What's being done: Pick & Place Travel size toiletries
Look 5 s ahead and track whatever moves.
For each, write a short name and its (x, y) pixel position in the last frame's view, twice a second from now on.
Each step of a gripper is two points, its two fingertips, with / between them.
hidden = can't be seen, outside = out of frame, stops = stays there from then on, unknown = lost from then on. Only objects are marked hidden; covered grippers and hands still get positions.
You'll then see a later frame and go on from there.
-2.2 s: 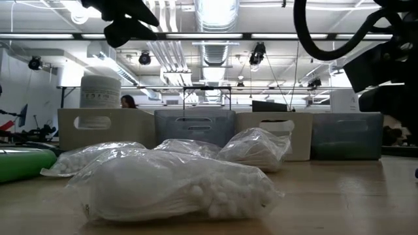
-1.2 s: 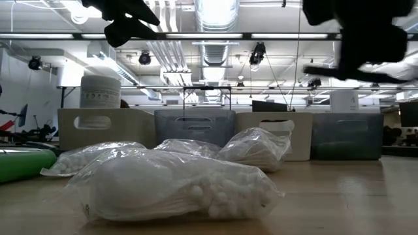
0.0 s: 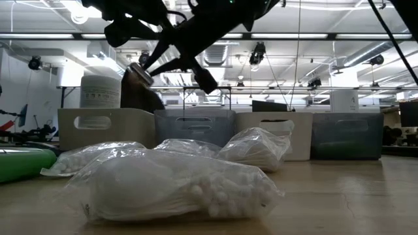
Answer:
small silver container: (141, 74) (168, 63) (195, 53) (209, 46) (205, 43) (203, 39) (200, 45) (170, 71) (129, 93) hidden hidden
robot's left gripper: (156, 37)/(158, 24) (161, 32)/(164, 19) (168, 33)/(173, 21) (192, 34)/(197, 17) (198, 46)/(204, 29) (201, 44)/(207, 28) (202, 41)/(205, 32) (194, 57)/(195, 54) (141, 93)/(143, 91) (129, 136)/(140, 129) (125, 83)/(126, 60)
robot's right gripper: (144, 72)/(145, 74) (175, 76)/(176, 77) (202, 46)/(203, 47) (198, 38)/(199, 40) (197, 36)/(197, 38) (197, 34)/(198, 36) (196, 31)/(197, 33) (192, 21)/(198, 34) (216, 30)/(231, 50) (216, 34)/(234, 57) (226, 48)/(247, 70)

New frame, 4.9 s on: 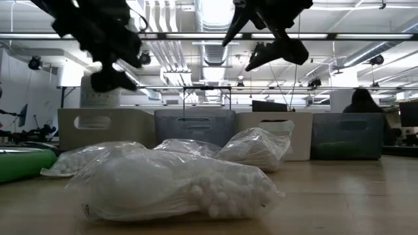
slim black toiletry item: (44, 149) (44, 149) (44, 149) (44, 149) (44, 149) (84, 113) (130, 72) (176, 30) (181, 30) (217, 65) (251, 99)
robot's left gripper: (135, 90)/(140, 69) (53, 99)/(31, 88) (45, 141)/(18, 135) (52, 162)/(25, 160) (33, 169)/(16, 168) (15, 103)/outside (127, 35)/(124, 30) (167, 40)/(165, 35) (166, 41)/(165, 36) (144, 63)/(138, 55) (90, 76)/(77, 60)
robot's right gripper: (225, 46)/(246, 69) (228, 50)/(249, 71) (227, 48)/(250, 72) (228, 50)/(252, 74) (231, 53)/(252, 74) (227, 39)/(247, 65) outside/(202, 35) (185, 3)/(197, 34) (193, 22)/(197, 31) (228, 55)/(228, 55) (273, 84)/(274, 84)

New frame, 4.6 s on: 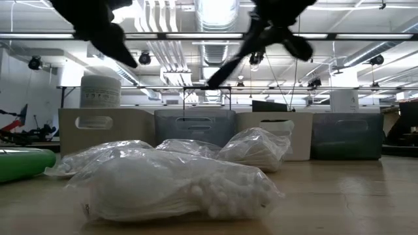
slim black toiletry item: (227, 69) (254, 104) hidden hidden hidden hidden hidden hidden hidden hidden hidden
green bottle: (20, 163) (20, 163) (20, 163) (20, 163) (20, 163) (21, 163) (23, 163) (27, 162) (28, 104) (62, 50) (120, 25)
robot's left gripper: (136, 65)/(130, 57) (84, 78)/(70, 61) (44, 104)/(15, 84) (5, 110)/outside outside outside outside outside outside (69, 35)/(57, 20) (143, 25)/(137, 16)
robot's right gripper: (240, 57)/(240, 57) (273, 89)/(274, 89) (254, 104)/(268, 108) (255, 81)/(281, 92) (289, 73)/(322, 84) (295, 70)/(329, 82) (296, 70)/(330, 82) (294, 70)/(325, 81) (255, 32)/(283, 59) outside/(219, 14) outside

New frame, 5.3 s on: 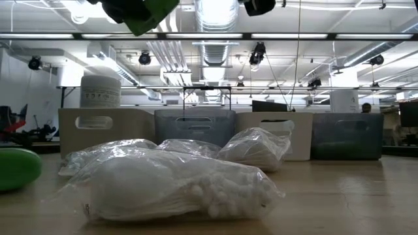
green bottle: (154, 10) (168, 10) (178, 13) (183, 17) (194, 29) (223, 57) (274, 90) (316, 124) (333, 145) stops
robot's left gripper: (155, 25)/(150, 18) (168, 19)/(164, 12) (180, 28)/(177, 21) (181, 32)/(178, 25) (179, 36)/(178, 26) (140, 68)/(136, 61) (79, 96)/(69, 85) (62, 105)/(51, 82) (57, 105)/(42, 80) (42, 116)/outside (39, 161)/outside
robot's right gripper: outside outside/(206, 19) outside/(210, 31) (189, 3)/(206, 29) (192, 9)/(199, 21) (239, 40)/(246, 46) (322, 79)/(330, 80) (302, 120)/(314, 123) (314, 120)/(341, 125) (299, 48)/(322, 62) (287, 42)/(312, 59)

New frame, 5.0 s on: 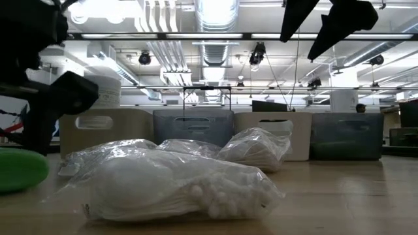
green bottle: (14, 170) (21, 169) (38, 97) (116, 30) (153, 22) (162, 23) (167, 28) (209, 46) (328, 69) (333, 106) (331, 130)
robot's left gripper: (37, 164)/outside (22, 184)/outside (36, 122)/outside (123, 36)/(108, 25) (155, 40)/(146, 35) (164, 35)/(157, 30) (165, 35)/(158, 30) (147, 52)/(136, 44) (99, 78)/(90, 68) (52, 98)/(28, 80) (53, 98)/(29, 79)
robot's right gripper: (286, 43)/(311, 59) (280, 39)/(305, 58) (268, 12)/(299, 47) outside/(202, 29) outside/(196, 33) outside/(192, 35) (175, 9)/(187, 28) (202, 29)/(210, 40) (328, 57)/(337, 59) (322, 105)/(330, 105) (315, 118)/(334, 117)

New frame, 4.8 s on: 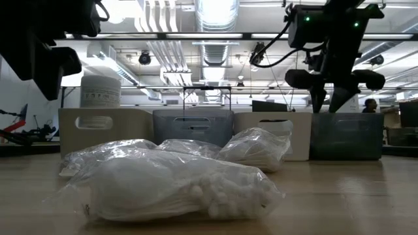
green bottle: (330, 127) (332, 133) (334, 138) stops
clear bag of cotton swabs: (108, 158) (108, 158) (108, 158) (108, 158) (119, 155) (140, 119) (163, 76) (186, 32) (191, 58) (191, 101) (191, 136)
robot's left gripper: (51, 98)/(27, 79) (66, 87)/(42, 59) (100, 115)/(52, 112) (101, 136)/(34, 170) (124, 154)/(90, 183) (126, 144)/(124, 146) (126, 71)/(125, 71) (200, 0)/outside (208, 73)/(208, 72) (206, 108)/(207, 105) (195, 93)/(195, 80)
robot's right gripper: (315, 114)/(328, 114) (306, 101)/(331, 103) (311, 52)/(339, 68) (341, 55)/(372, 71) (340, 56)/(373, 73) (342, 57)/(372, 72) (341, 48)/(364, 62) (320, 21)/(337, 37) (319, 27)/(341, 44) (316, 33)/(337, 47) (315, 33)/(340, 49)

